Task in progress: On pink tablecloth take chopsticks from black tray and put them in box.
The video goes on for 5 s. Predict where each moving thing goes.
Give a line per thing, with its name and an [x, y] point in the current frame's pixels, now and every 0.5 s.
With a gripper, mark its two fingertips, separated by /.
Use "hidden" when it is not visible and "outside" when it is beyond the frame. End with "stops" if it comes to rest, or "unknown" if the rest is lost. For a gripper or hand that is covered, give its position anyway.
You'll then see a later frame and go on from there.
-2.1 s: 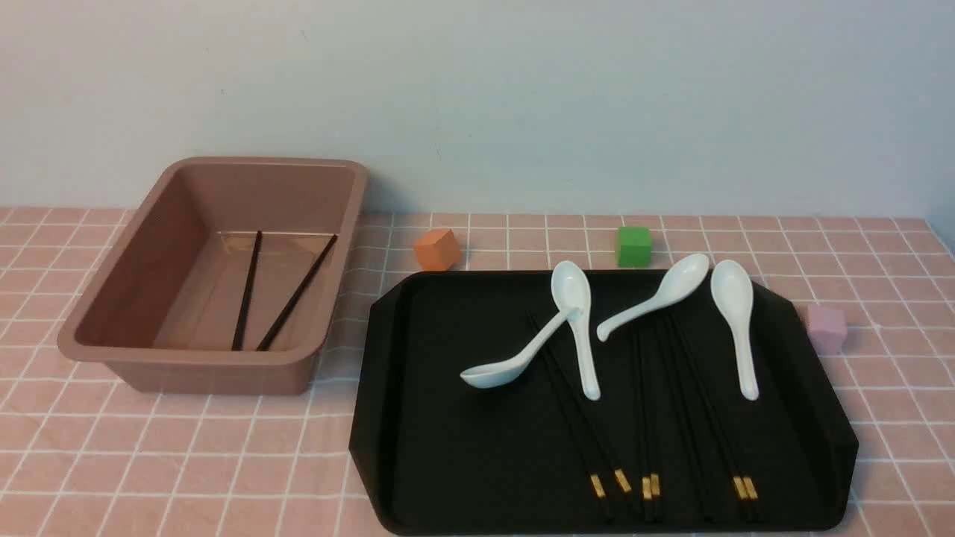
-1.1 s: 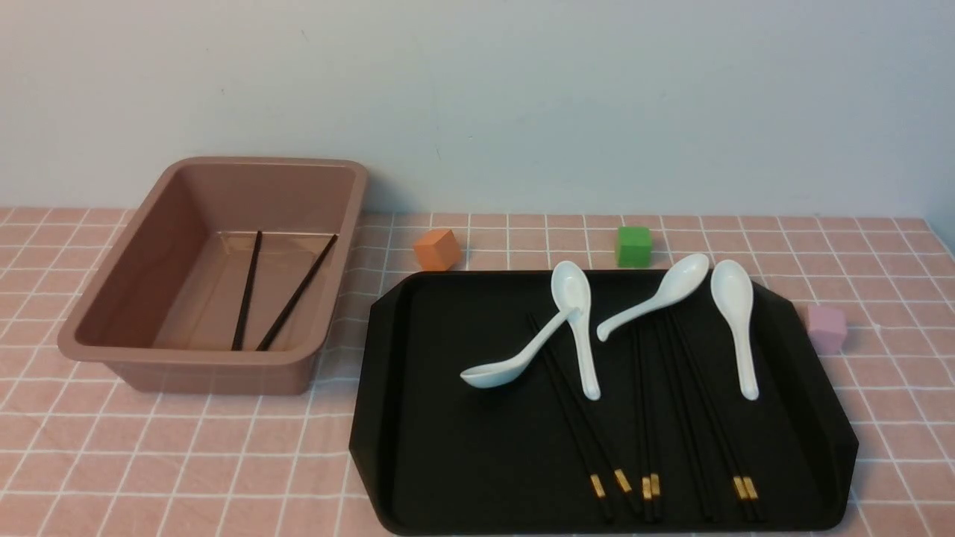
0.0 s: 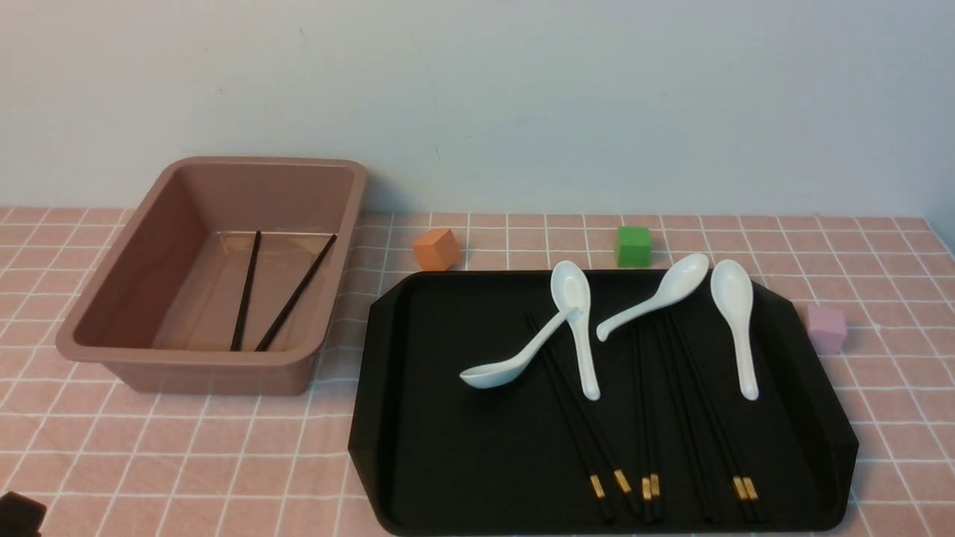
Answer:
black chopstick with gold band: [571, 419] [571, 419] [571, 419] [571, 419] [571, 419] [571, 419] [571, 419] [555, 416] [539, 413] [509, 373] [470, 308]
black chopstick with gold band: [583, 416] [583, 416] [583, 416] [583, 416] [583, 416] [582, 417] [580, 418] [564, 415] [547, 413] [517, 373] [478, 309]
robot's left gripper: [24, 535]/[27, 511] [129, 508]/[129, 508] [357, 486]/[357, 486] [605, 448]/[605, 448] [566, 435]/[612, 436] [550, 426]/[602, 422] [549, 431]/[600, 426] [553, 441]/[569, 441] [531, 438]/[545, 440] [542, 394]/[556, 397] [538, 318]/[554, 322]

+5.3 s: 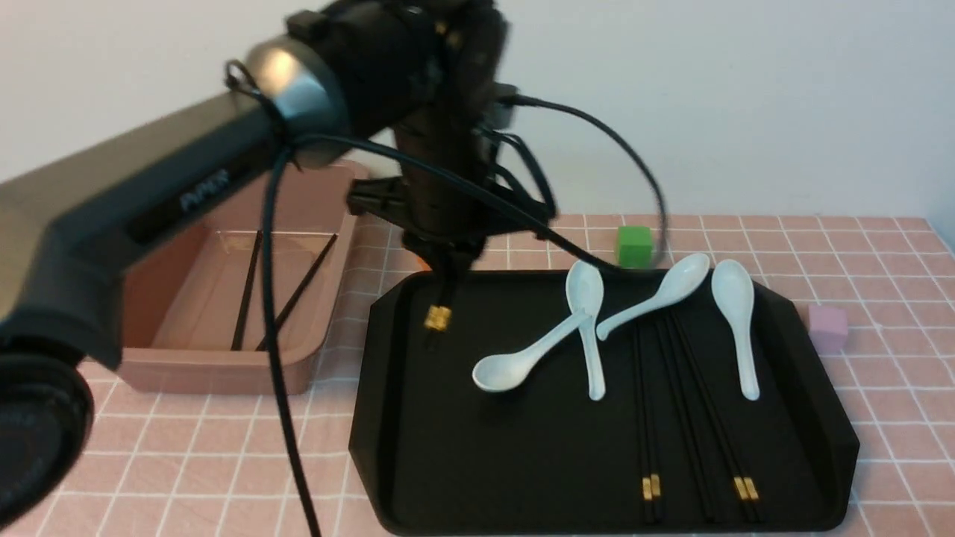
black chopstick with gold band: [446, 268] [327, 263] [255, 260] [265, 286] [256, 302] stops
black chopstick with gold band: [455, 270] [335, 263] [264, 260] [279, 286] [271, 297] stops
robot's left gripper: [449, 267]/[464, 269] [283, 230]/[298, 230] [255, 259]/[270, 259] [240, 256]/[269, 257] [228, 161]/[240, 160] [34, 325]/[34, 325] outside [10, 515]/[10, 515] outside outside outside

